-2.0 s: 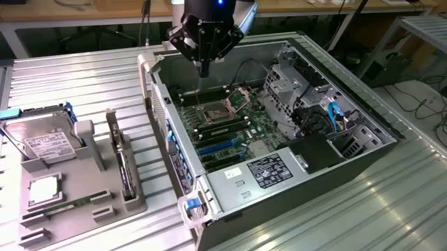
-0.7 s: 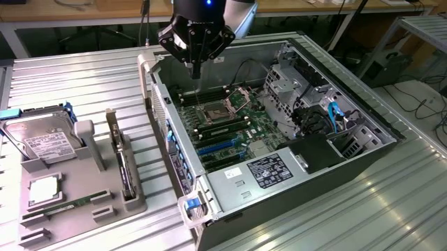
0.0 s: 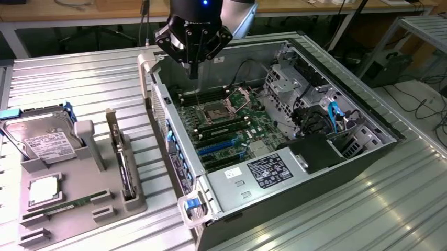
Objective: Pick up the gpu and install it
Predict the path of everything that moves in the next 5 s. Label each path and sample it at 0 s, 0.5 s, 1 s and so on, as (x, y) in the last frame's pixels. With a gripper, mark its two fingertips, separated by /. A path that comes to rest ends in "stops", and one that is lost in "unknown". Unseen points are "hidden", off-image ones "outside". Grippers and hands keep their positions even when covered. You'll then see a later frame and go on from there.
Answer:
gripper: (192, 77)/(192, 77) (190, 77)/(190, 77) (186, 78)/(186, 78) (182, 78)/(182, 79) (178, 79)/(178, 79) (174, 81)/(174, 81) (170, 83)/(169, 83) (165, 84)/(165, 84) (161, 86)/(161, 86) (157, 88)/(157, 88) (151, 90)/(150, 90)

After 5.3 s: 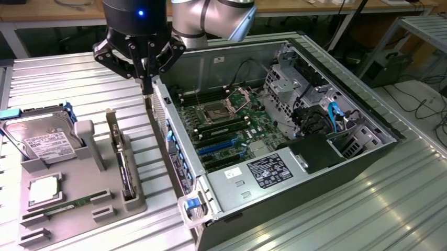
gripper: (148, 92)/(147, 92) (139, 94)/(139, 94) (130, 96)/(129, 96) (119, 98)/(119, 98) (109, 101)/(109, 101) (98, 103)/(98, 103) (97, 103)/(97, 103) (97, 103)/(97, 103) (97, 103)/(97, 103) (102, 102)/(92, 104) (109, 100)/(84, 105)

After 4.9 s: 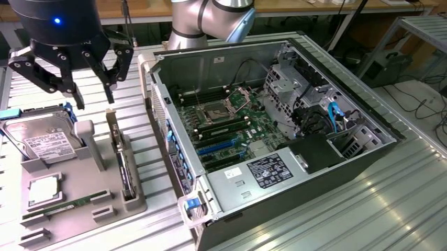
gripper: (108, 101)/(85, 105) (113, 99)/(79, 106) (116, 102)/(78, 111) (117, 106)/(79, 114) (118, 109)/(80, 117) (118, 110)/(81, 119) (119, 112)/(81, 121) (119, 114)/(82, 123) (120, 116)/(83, 125) (120, 119)/(84, 128) (121, 121)/(84, 130)

